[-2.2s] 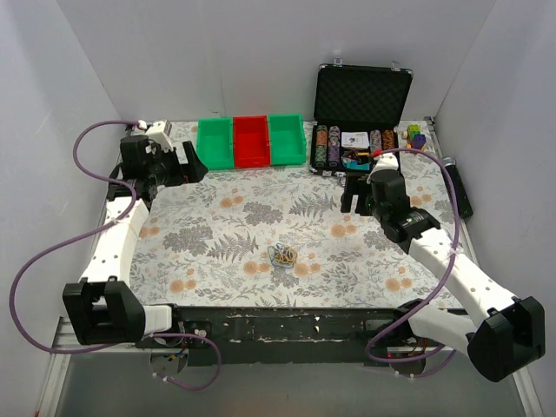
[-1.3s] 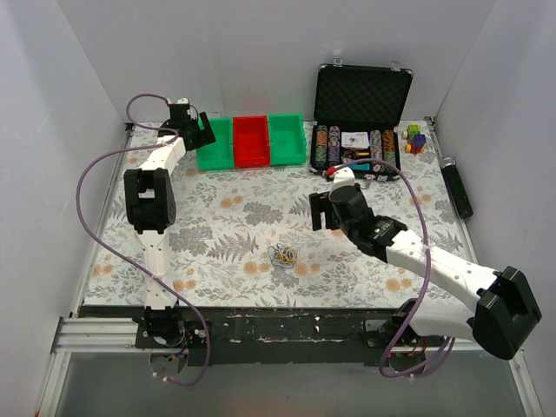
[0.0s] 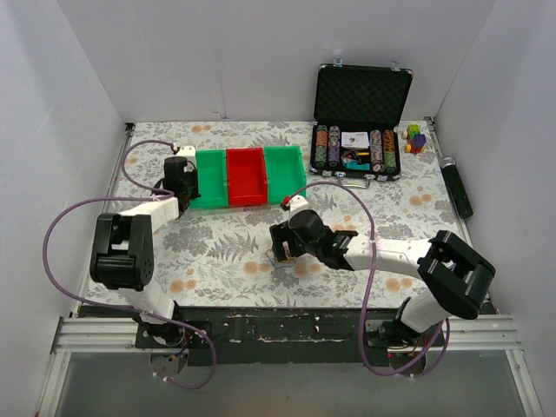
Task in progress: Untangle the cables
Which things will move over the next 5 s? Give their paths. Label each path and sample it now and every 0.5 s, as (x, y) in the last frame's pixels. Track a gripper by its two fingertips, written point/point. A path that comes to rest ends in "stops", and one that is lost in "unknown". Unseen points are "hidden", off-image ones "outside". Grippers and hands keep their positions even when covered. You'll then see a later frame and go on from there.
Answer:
green and red three-compartment bin: (247, 176) (259, 204) (273, 219) stops
multicoloured cable bundle: (282, 255) (283, 268) (285, 278) (289, 282) (288, 279) (277, 273) (264, 262) (260, 254) (263, 252) (266, 271) (256, 291)
thin blue cable: (281, 257) (280, 269) (282, 278) (287, 281) (286, 279) (276, 272) (263, 260) (259, 253) (262, 251) (265, 268) (254, 290)
robot's left gripper: (188, 186)/(193, 187) (196, 207)/(200, 208) (213, 219)/(217, 220) (206, 224)/(231, 230) (218, 212)/(241, 231) (245, 240)/(251, 273) (248, 256)/(248, 291) (253, 258)/(253, 287) (257, 268)/(257, 270) (251, 276)/(251, 278) (251, 280)/(251, 282)
robot's right gripper: (274, 247)/(297, 236) (289, 269)/(298, 265) (294, 285)/(298, 283) (288, 290)/(304, 279) (287, 290)/(305, 276) (285, 279)/(287, 278) (270, 270)/(271, 270) (261, 263)/(262, 262) (258, 261)/(259, 261) (279, 276)/(297, 273) (277, 282)/(296, 266)

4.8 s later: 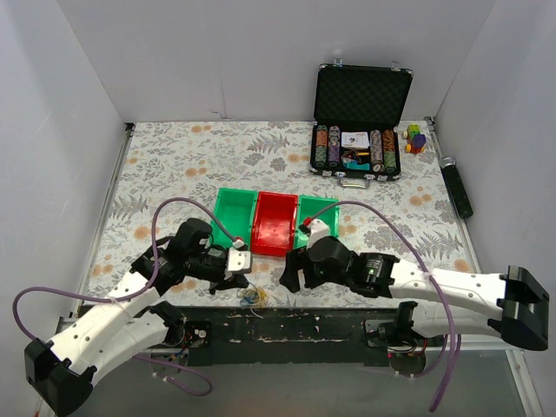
multicoloured cable bundle: (253, 297) (263, 279) (260, 281) (263, 280) (264, 279) (284, 294) (290, 301) stops
thin blue cable: (251, 295) (260, 280) (256, 281) (260, 279) (263, 270) (261, 236) (233, 176) (208, 162) (223, 185) (216, 181) (232, 190)
robot's left gripper: (248, 285)/(248, 287) (257, 268)/(257, 270) (257, 265)/(258, 267) (257, 263)/(257, 265) (262, 241)/(262, 243) (255, 205)/(256, 207) (211, 117)/(213, 119) (187, 93)/(190, 95) (212, 124)/(215, 125) (220, 135)/(222, 136) (224, 145)/(227, 146)
robot's right gripper: (281, 280)/(303, 271) (267, 292)/(282, 270) (258, 273)/(271, 260) (251, 265)/(259, 257) (255, 266)/(257, 264) (271, 284)/(280, 277) (274, 288)/(284, 282) stops

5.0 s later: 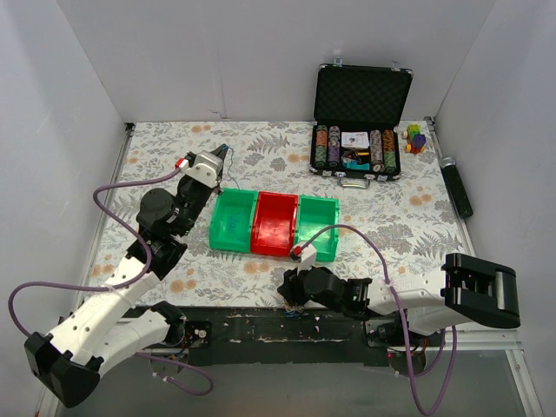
green and red three-compartment bin: (275, 223) (275, 223) (275, 223) (275, 223) (275, 223) (265, 226) (260, 227) (264, 224) (274, 222) stops
thin blue cable: (233, 191) (241, 200) (235, 210) (230, 215) (228, 215) (224, 212) (221, 211) (220, 211) (224, 212) stops
robot's left gripper: (224, 144)/(227, 146) (228, 163)/(233, 166) (229, 199)/(232, 201) (201, 196)/(227, 209) (194, 203)/(216, 215) (183, 189)/(202, 200) (189, 206)/(202, 214) (200, 225)/(208, 233) (209, 226)/(216, 235) (189, 207)/(198, 215) (189, 187)/(203, 199)
robot's right gripper: (278, 288)/(287, 281) (277, 287)/(287, 280) (275, 283)/(285, 276) (277, 284)/(287, 276) (277, 284)/(286, 276) (276, 284)/(286, 277) (278, 276)/(288, 271) (293, 262)/(304, 259) (306, 255)/(316, 254) (308, 257)/(317, 255) (311, 259)/(319, 258)

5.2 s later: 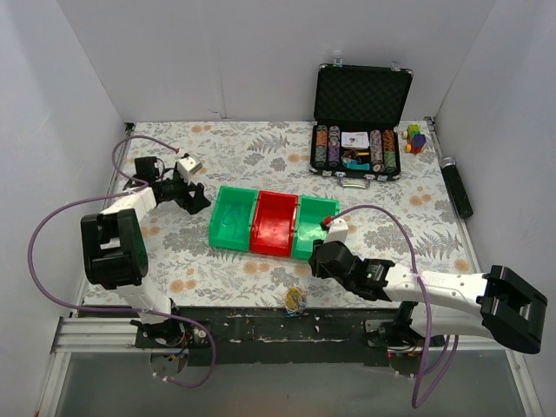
thin blue cable: (226, 214) (226, 214) (225, 211) (226, 216) (228, 222) (227, 223) (226, 224) (221, 228) (212, 232) (208, 234) (203, 236)
robot's left gripper: (197, 189)/(210, 203) (206, 200)/(212, 207) (210, 196)/(211, 197) (227, 195)/(228, 197) (235, 204)/(239, 211) (231, 201)/(240, 219) (228, 210)/(236, 234) (236, 227)/(246, 243) (238, 210)/(249, 224) (235, 226)/(242, 240) (219, 196)/(238, 213)

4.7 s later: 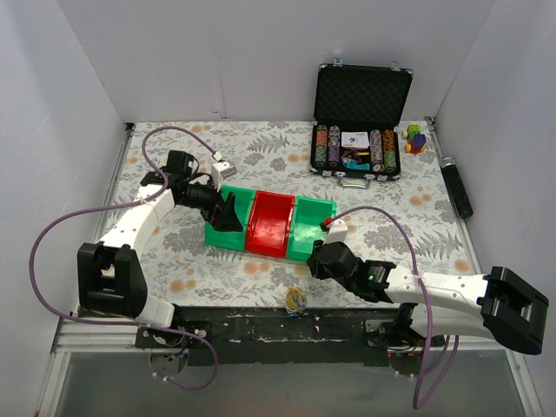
thin blue cable: (207, 235) (200, 237) (199, 238) (198, 238) (198, 241) (197, 243) hidden hidden hidden hidden hidden
robot's left gripper: (230, 214)/(243, 229) (216, 188)/(237, 205) (189, 190)/(211, 197) (210, 215)/(225, 219) (216, 227)/(228, 235) (182, 183)/(198, 190) (137, 186)/(149, 181) (138, 195)/(153, 190) (146, 201)/(163, 199) (144, 197)/(163, 196) (142, 196)/(161, 194)
robot's right gripper: (308, 260)/(313, 259) (307, 259)/(312, 258) (299, 252)/(309, 248) (301, 247)/(312, 241) (293, 244)/(304, 238) (266, 251)/(277, 240) (202, 251)/(208, 235) (199, 255)/(202, 240) (200, 249)/(201, 242) (203, 248)/(203, 248) (201, 229)/(201, 229)

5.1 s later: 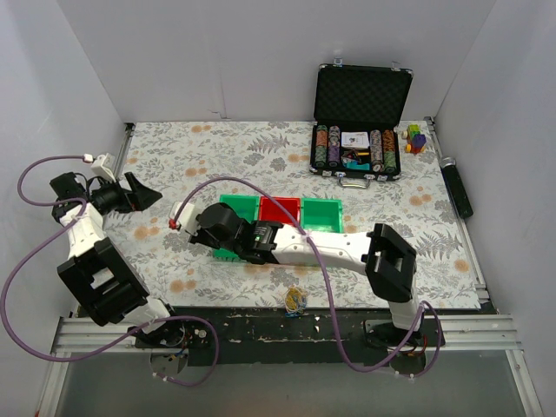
robot's left gripper: (142, 196)/(161, 194) (143, 197)/(163, 195) (151, 197)/(170, 197) (165, 198)/(186, 200) (167, 193)/(189, 199) (212, 182)/(224, 209) (278, 261)/(273, 286) (292, 279)/(287, 295) (294, 285)/(290, 294) (296, 289)/(295, 291) (292, 283)/(292, 285)
robot's right gripper: (203, 225)/(203, 225) (234, 209)/(234, 209) (234, 221)/(234, 221) (230, 217)/(237, 210) (234, 210)/(247, 198) (280, 252)/(296, 242) (310, 273)/(327, 267) (319, 274)/(335, 270) (319, 270)/(333, 267) (319, 271)/(332, 267) (312, 273)/(328, 267)

